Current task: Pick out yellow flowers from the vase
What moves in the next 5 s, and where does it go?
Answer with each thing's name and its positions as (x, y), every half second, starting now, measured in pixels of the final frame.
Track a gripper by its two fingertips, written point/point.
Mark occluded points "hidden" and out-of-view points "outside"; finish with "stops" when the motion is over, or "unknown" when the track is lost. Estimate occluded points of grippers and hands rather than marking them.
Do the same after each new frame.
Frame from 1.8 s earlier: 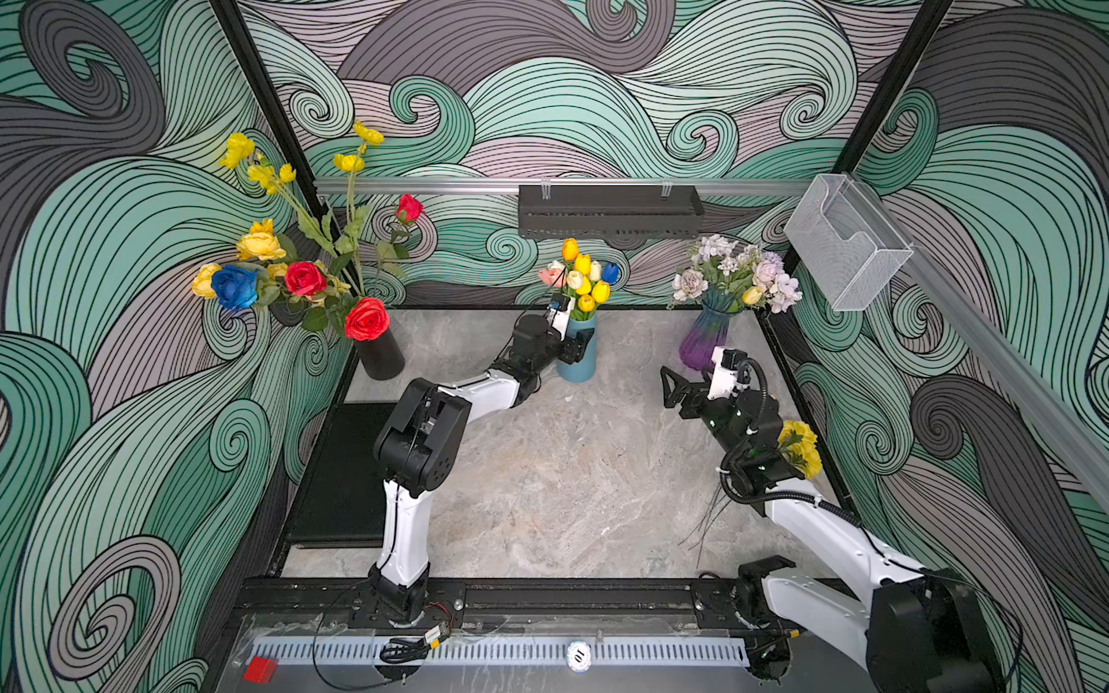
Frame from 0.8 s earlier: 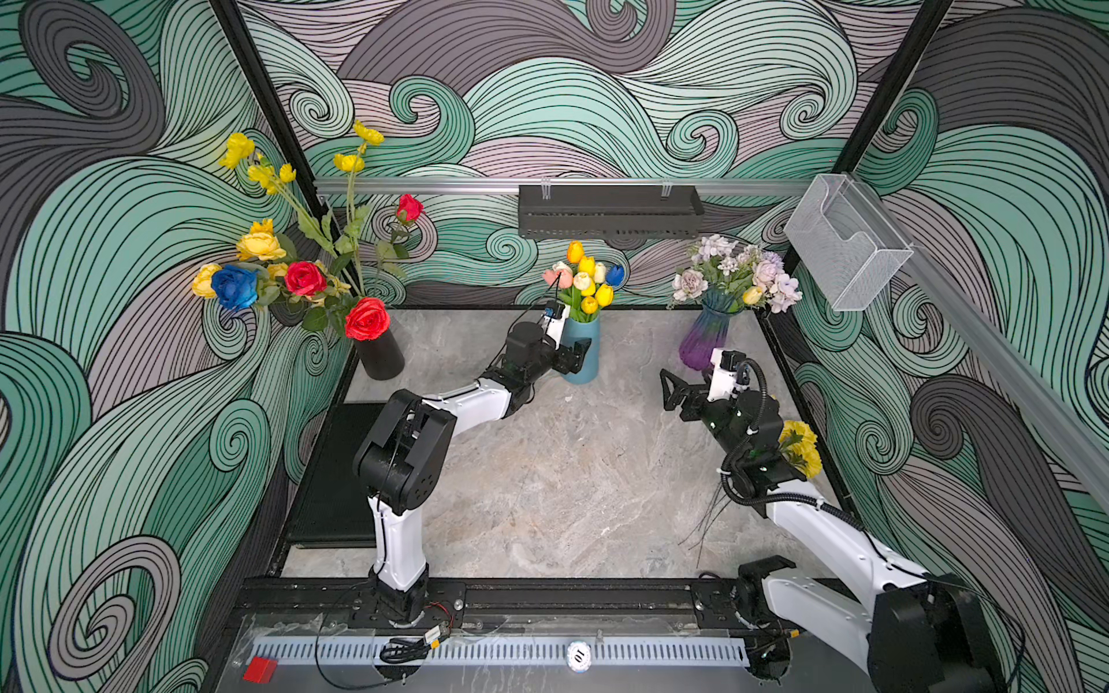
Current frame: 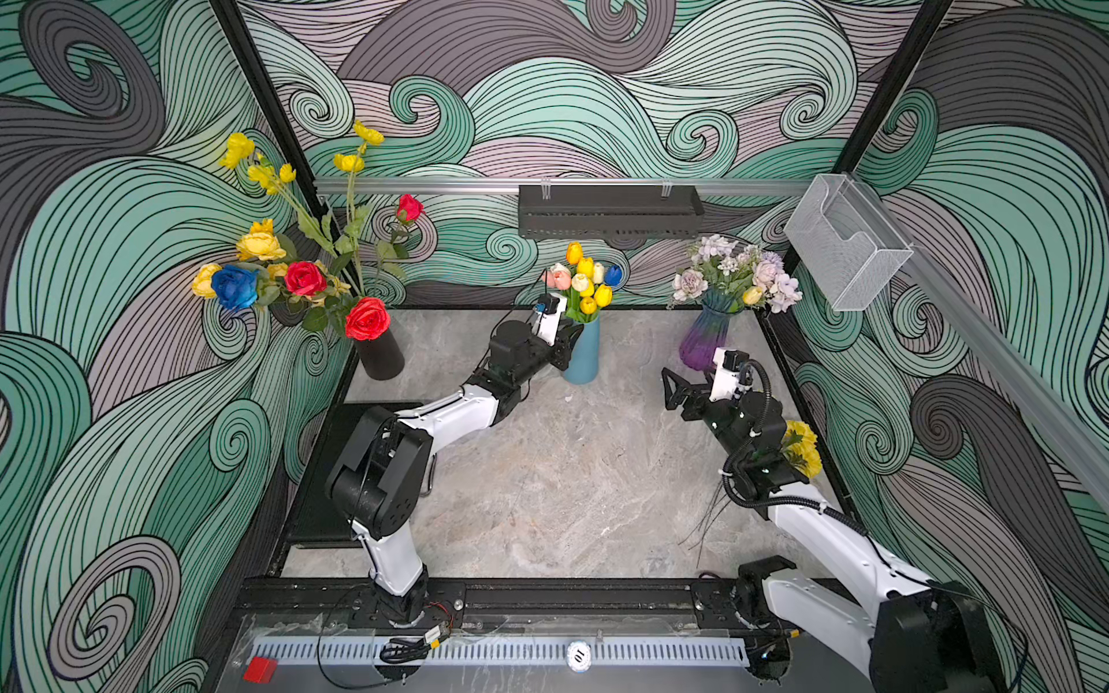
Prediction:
robot's left gripper: (574, 322)/(583, 327) (584, 316)/(591, 320) (587, 309)/(593, 312) (589, 310)/(592, 312) (588, 310)/(589, 311) (587, 305)/(587, 305) (589, 290)/(589, 291) (587, 280)/(588, 281) (581, 262)/(581, 262) (586, 270)/(586, 270) (585, 288)/(588, 289)
robot's right gripper: (664, 370)/(702, 369) (665, 370)/(703, 368) (665, 370)/(703, 368) (665, 370)/(703, 368) (665, 370)/(703, 368) (663, 371)/(701, 368) (652, 371)/(688, 365) (636, 369)/(669, 356) (598, 348)/(626, 325) (585, 338)/(604, 319) (585, 344)/(586, 343)

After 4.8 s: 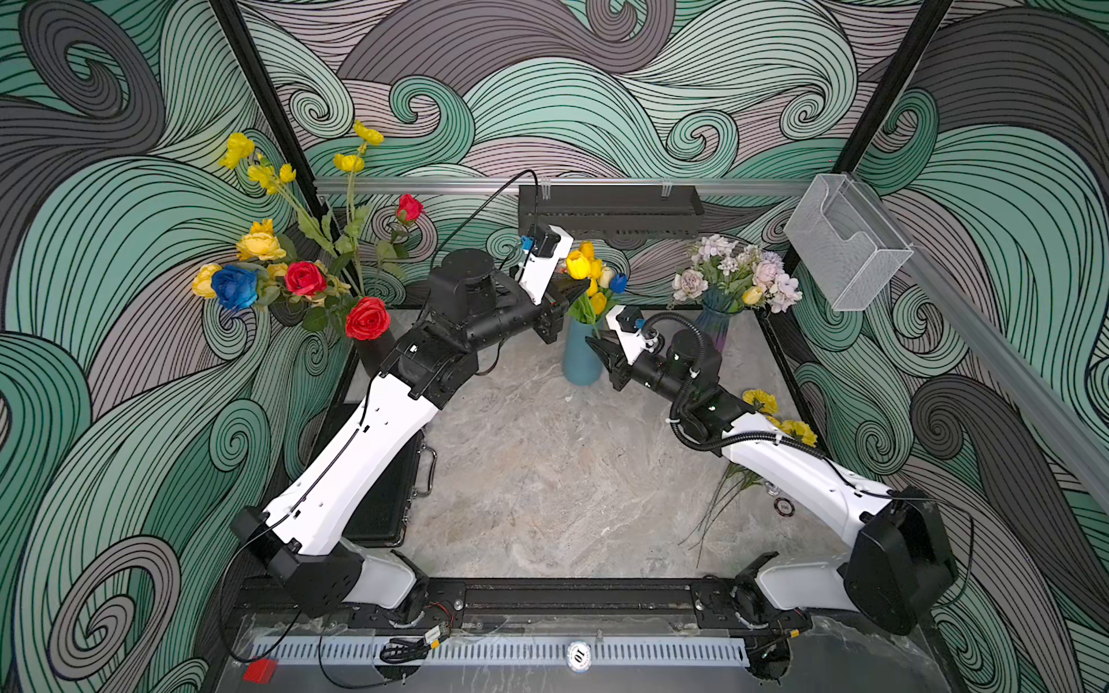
yellow tulip: (587, 307) (595, 311) (628, 322) (675, 371) (691, 417) (691, 446) (678, 457) stops
robot's left gripper: (587, 282)/(588, 283) (561, 296)/(581, 310) (493, 347)/(531, 356) (470, 391)/(512, 392) (469, 403)/(512, 407) (467, 403)/(510, 407) (467, 403)/(510, 407) (473, 401)/(513, 406) (508, 364)/(542, 368) (556, 334)/(575, 338) (585, 326)/(596, 329)
robot's right gripper: (586, 339)/(591, 334) (586, 354)/(587, 353) (614, 377)/(615, 376) (657, 427)/(658, 427) (680, 463)/(681, 463) (676, 481)/(677, 482) (678, 479)/(693, 487) (679, 438)/(705, 447) (671, 392)/(699, 395) (653, 383)/(680, 382) (656, 389)/(683, 386)

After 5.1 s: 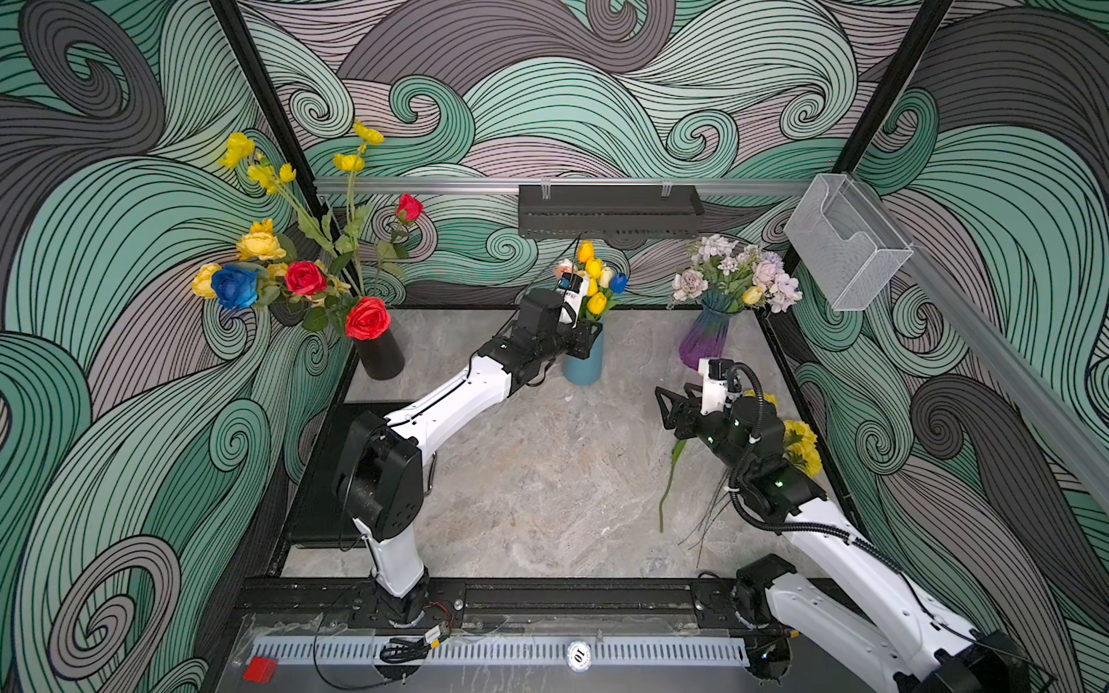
robot's left gripper: (590, 324)/(601, 327) (594, 317)/(603, 319) (591, 310)/(598, 312) (587, 312)/(592, 313) (586, 315)/(592, 316) (586, 313)/(592, 314) stops

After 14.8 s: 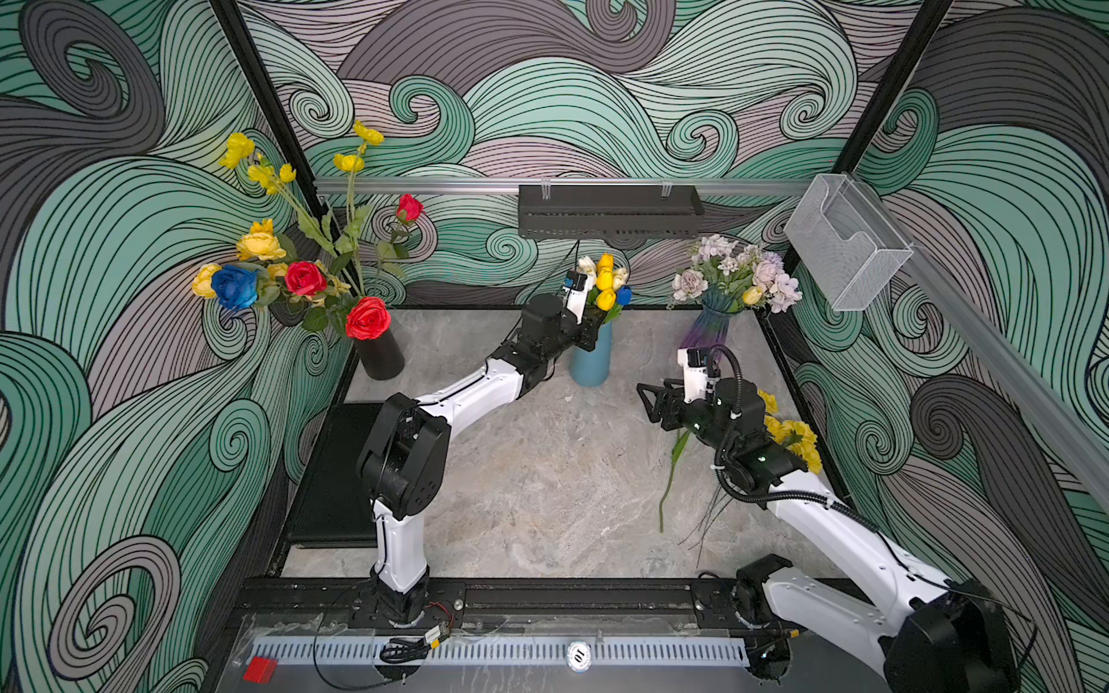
yellow tulip: (600, 315) (598, 315) (599, 313) (600, 312) (597, 311) (592, 307) (580, 297) (575, 309) (582, 337) (587, 338) (648, 371)
robot's left gripper: (600, 310)/(606, 313) (595, 317)/(601, 320) (598, 304)/(604, 306) (600, 304)/(606, 306) (597, 307)/(600, 308) (596, 297)/(598, 298) (585, 262)/(586, 263) (562, 282)/(563, 282) (579, 328)/(579, 328) (554, 346)/(570, 352) (471, 399)/(510, 401)
robot's right gripper: (639, 386)/(663, 382) (639, 386)/(663, 382) (638, 386)/(663, 382) (638, 386)/(663, 382) (638, 386)/(663, 382) (638, 385)/(663, 380) (630, 384)/(654, 375) (606, 385)/(626, 365) (583, 390)/(592, 377) (585, 393)/(586, 392) (635, 422)/(637, 422)

